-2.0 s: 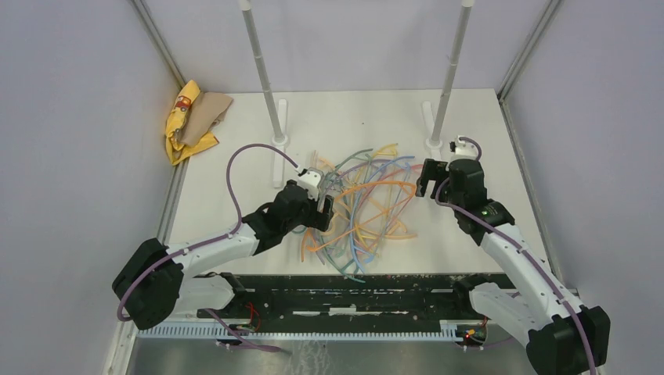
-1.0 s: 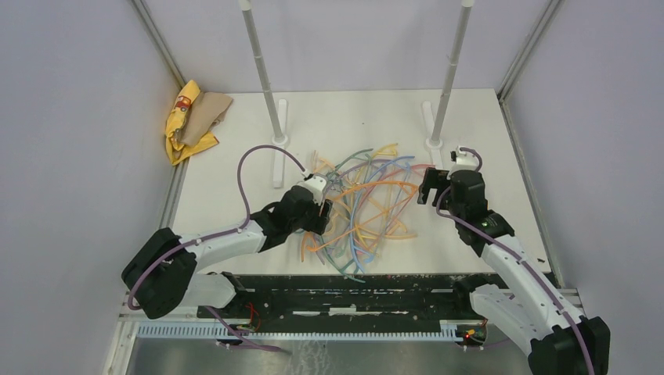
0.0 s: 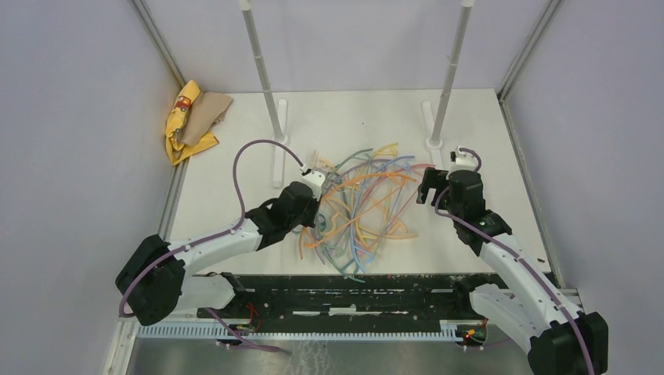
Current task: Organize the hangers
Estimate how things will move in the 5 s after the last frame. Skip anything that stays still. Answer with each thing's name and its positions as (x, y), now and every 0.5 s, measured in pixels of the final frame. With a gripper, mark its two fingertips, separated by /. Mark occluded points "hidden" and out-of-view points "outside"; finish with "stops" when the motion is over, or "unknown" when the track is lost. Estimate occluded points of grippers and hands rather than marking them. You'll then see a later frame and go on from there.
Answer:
orange hanger: (353, 203) (342, 130) (342, 70) (329, 65) (328, 48) (342, 29) (350, 49) (354, 21) (346, 17) (317, 18) (305, 36)
white clothes rack: (358, 88) (358, 88) (358, 88) (358, 88) (361, 86) (371, 79) stops
robot's left gripper: (315, 208)/(316, 208) (302, 148)/(302, 148) (290, 98)/(290, 98) (281, 101)/(282, 101) (287, 72)/(288, 72) (301, 58)/(302, 58) (309, 66)/(310, 66) (315, 41)/(315, 41) (322, 36)/(322, 37) (307, 56)/(323, 67) (286, 60)/(322, 77)
robot's right gripper: (420, 187)/(449, 190) (419, 189)/(447, 193) (420, 184)/(449, 188) (420, 184)/(449, 187) (418, 176)/(448, 179) (420, 172)/(450, 174) (420, 171)/(451, 173) (420, 172)/(450, 174) (417, 173)/(447, 174) (416, 165)/(446, 167) (411, 164)/(440, 165)

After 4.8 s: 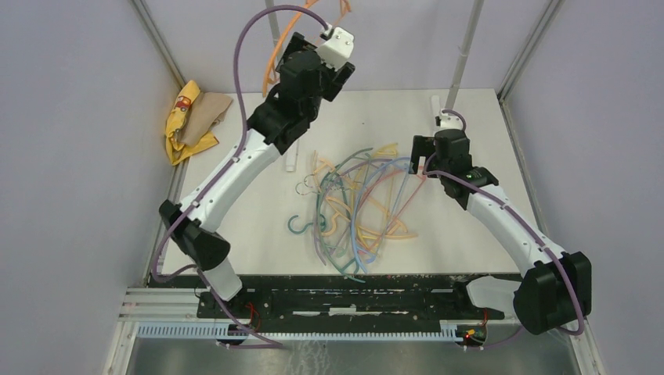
orange hanger: (301, 34) (312, 39) (317, 40) (320, 35) (320, 38) (319, 40) (313, 42) (309, 43) (309, 43) (305, 43) (302, 41)
blue hanger: (373, 207) (373, 207) (373, 207) (377, 202) (394, 181) (397, 140) (381, 89) (366, 45) (365, 39) (373, 38) (388, 43)
robot's left gripper: (296, 53)/(329, 71) (276, 102)/(312, 116) (280, 163)/(311, 174) (283, 174)/(313, 184) (282, 175)/(311, 184) (280, 176)/(309, 186) (278, 175)/(307, 184) (274, 177)/(304, 186) (274, 177)/(304, 186) (272, 179)/(302, 188) (273, 183)/(304, 192)
robot's right gripper: (414, 161)/(444, 163) (384, 182)/(409, 179) (354, 204)/(373, 199) (359, 202)/(359, 202) (375, 187)/(375, 187) (393, 129)/(393, 129) (369, 64)/(369, 64) (368, 18)/(368, 18) (373, 10)/(373, 10) (385, 14)/(385, 16) (392, 40)/(398, 61)

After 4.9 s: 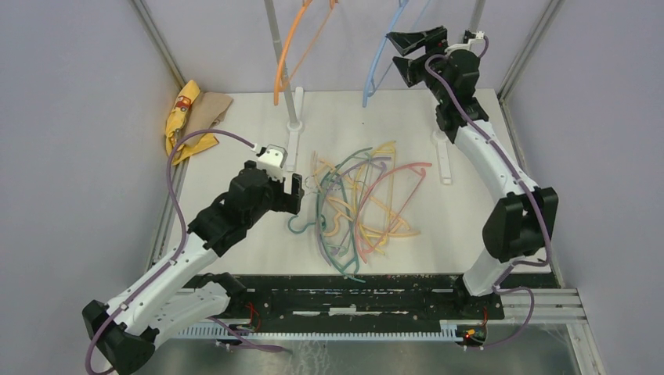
blue hanger: (389, 42) (381, 43) (372, 42) (370, 41) (371, 39) (371, 38) (374, 38) (370, 34) stops
light green hanger: (342, 207) (342, 207) (342, 207) (342, 207) (342, 206) (349, 197) (396, 160) (409, 93) (396, 71) (399, 63) (395, 60)
robot's left gripper: (272, 182)/(303, 191) (282, 186)/(311, 195) (287, 198)/(315, 204) (274, 199)/(302, 199) (261, 199)/(289, 195) (260, 199)/(289, 194) (260, 198)/(289, 194) (261, 196)/(290, 191) stops
robot's right gripper: (390, 35)/(395, 57) (398, 106)/(418, 114) (364, 198)/(381, 200) (323, 209)/(337, 206) (318, 229)/(322, 228) (331, 222)/(331, 222) (374, 187)/(374, 187) (378, 101)/(378, 101) (374, 64)/(374, 64) (386, 71)/(386, 71) (369, 63)/(369, 63)

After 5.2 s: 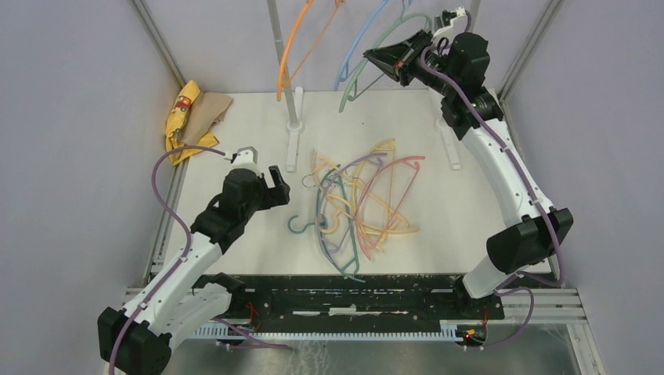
blue hanger: (370, 32) (369, 34) (369, 35) (364, 36) (325, 39) (307, 40) (306, 41) (305, 40) (305, 38) stops
light green hanger: (384, 57) (380, 28) (380, 30) (370, 34) (332, 42) (317, 41) (318, 43) (313, 41) stops
robot's right gripper: (368, 53)/(368, 53) (383, 21)/(383, 21) (384, 28)/(384, 28) (353, 38)/(353, 38) (318, 47)/(318, 47) (296, 50)/(296, 50) (302, 68)/(310, 80) (339, 71)/(352, 81) (363, 207)/(378, 207) (354, 225)/(368, 223) (362, 228)/(362, 228)

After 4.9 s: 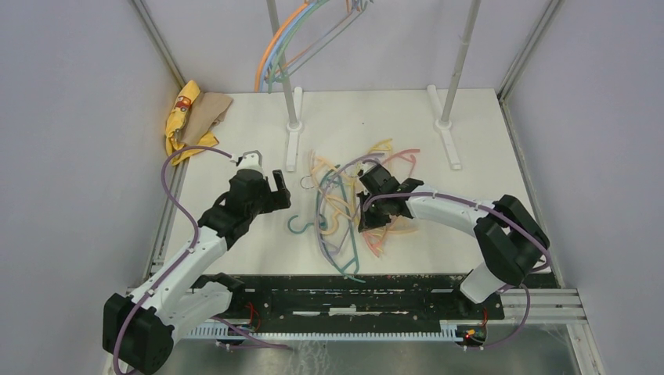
pink hanger: (387, 197) (387, 165) (379, 53) (361, 32) (343, 40) (332, 45) (326, 45) stops
robot's right gripper: (361, 229)/(361, 229) (365, 211)/(365, 211) (348, 87)/(348, 87) (340, 49)/(340, 49) (323, 59)/(323, 59) (307, 69)/(308, 69) (313, 84)/(330, 92) (340, 143)/(361, 142) (321, 225)/(341, 217) (310, 234)/(322, 229) (321, 232)/(326, 230)

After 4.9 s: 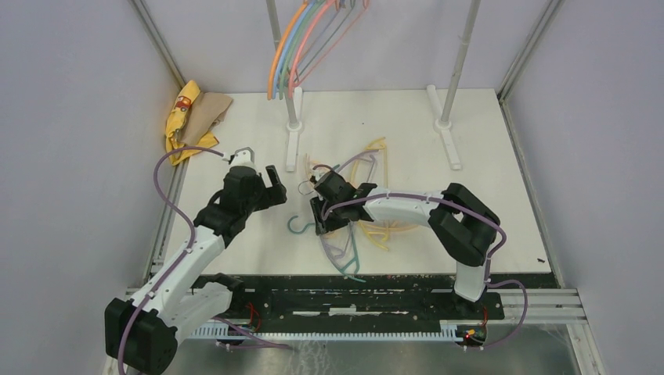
purple hanger: (342, 201) (344, 198) (365, 169) (360, 68) (351, 40) (344, 41) (337, 44) (329, 45) stops
robot's right gripper: (317, 232)/(327, 228) (328, 225)/(328, 225) (344, 191)/(344, 191) (345, 76)/(345, 76) (333, 40)/(333, 40) (328, 44)/(328, 44) (312, 52)/(312, 53) (323, 73)/(341, 84) (341, 146)/(363, 146) (361, 217)/(376, 213) (362, 217)/(364, 217)

